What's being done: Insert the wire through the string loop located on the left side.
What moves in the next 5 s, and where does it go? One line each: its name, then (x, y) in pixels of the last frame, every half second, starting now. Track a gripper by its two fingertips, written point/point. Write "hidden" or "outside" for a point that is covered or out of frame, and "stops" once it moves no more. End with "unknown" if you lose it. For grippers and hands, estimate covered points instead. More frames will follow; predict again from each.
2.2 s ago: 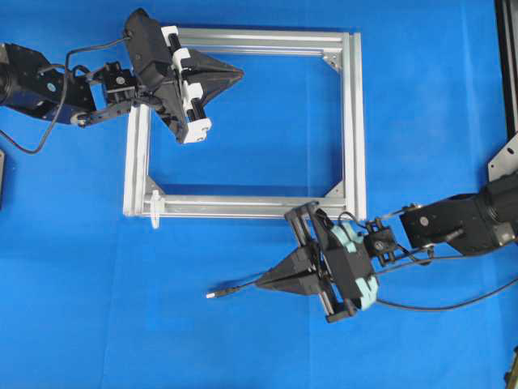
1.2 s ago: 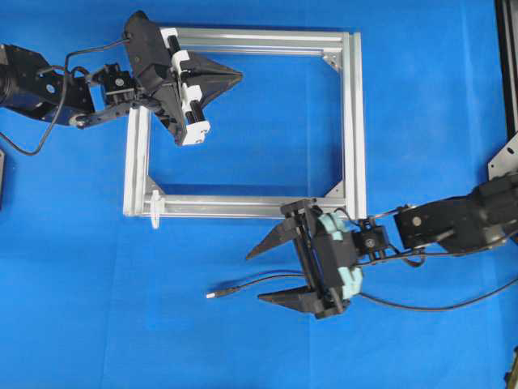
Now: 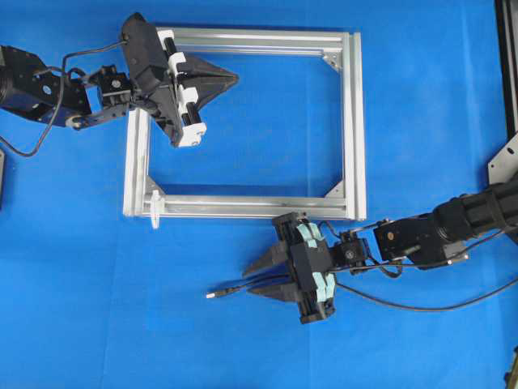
black wire with plug: (364, 297) (363, 295) (362, 289) (362, 285) (362, 285) (362, 285) (361, 282) (358, 264) (355, 242) (347, 248) (336, 250)
robot's right gripper: (246, 291)/(244, 282) (245, 288)/(245, 287) (246, 284)/(246, 283) (246, 280)/(246, 280) (246, 280)/(246, 280) (246, 280)/(246, 280) (246, 280)/(246, 279) (238, 244)/(238, 243) (239, 205)/(239, 204) (223, 202)/(223, 202) (202, 201)/(202, 201)

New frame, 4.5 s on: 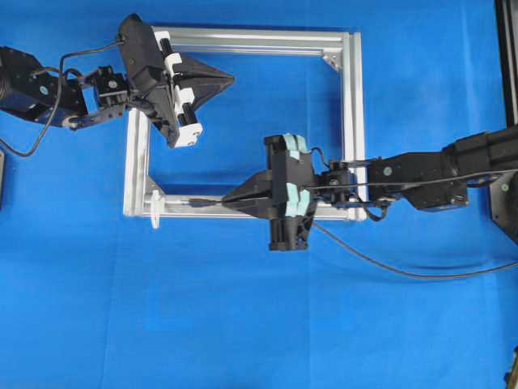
black wire with plug: (346, 248) (336, 250) (335, 250) (334, 251) (334, 251) (334, 251) (334, 251) (332, 252) (326, 253) (317, 254) (313, 254)
robot's right gripper: (222, 202)/(222, 202) (202, 201)/(202, 201) (201, 202)/(201, 201) (200, 206)/(200, 205) (200, 206)/(200, 206) (200, 206)/(200, 205) (200, 206)/(200, 205) (200, 206)/(200, 206) (184, 210)/(184, 210) (161, 205)/(161, 204) (155, 205)/(155, 205)

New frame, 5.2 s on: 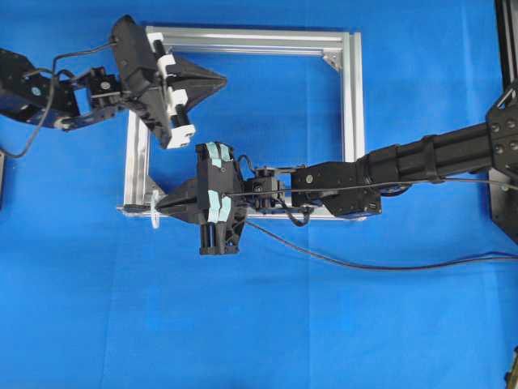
robot's left gripper: (219, 85)/(220, 89) (163, 86)/(164, 90) (128, 87)/(130, 91) (131, 102)/(132, 106) (127, 163)/(127, 167) (120, 196)/(120, 200) (121, 197)/(119, 207) (127, 176)/(117, 232) (133, 184)/(124, 236) (133, 184)/(125, 237) (131, 194)/(126, 225)

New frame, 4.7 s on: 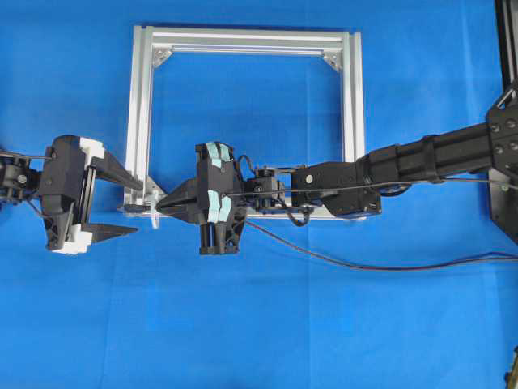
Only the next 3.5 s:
black wire with plug: (313, 254) (313, 253) (313, 253) (313, 253) (297, 252) (292, 256) (292, 262) (291, 267)
robot's left gripper: (134, 184)/(125, 237) (131, 203)/(130, 211) (131, 203)/(130, 211) (130, 203)/(129, 211) (100, 200)/(99, 208) (65, 196)/(64, 204) (58, 199)/(56, 207) (63, 181)/(56, 228)
robot's right gripper: (155, 205)/(155, 205) (155, 204)/(155, 204) (155, 205)/(155, 204) (153, 234)/(156, 180) (153, 239)/(156, 182) (154, 243)/(157, 186) (154, 246)/(156, 188) (155, 248)/(156, 190)

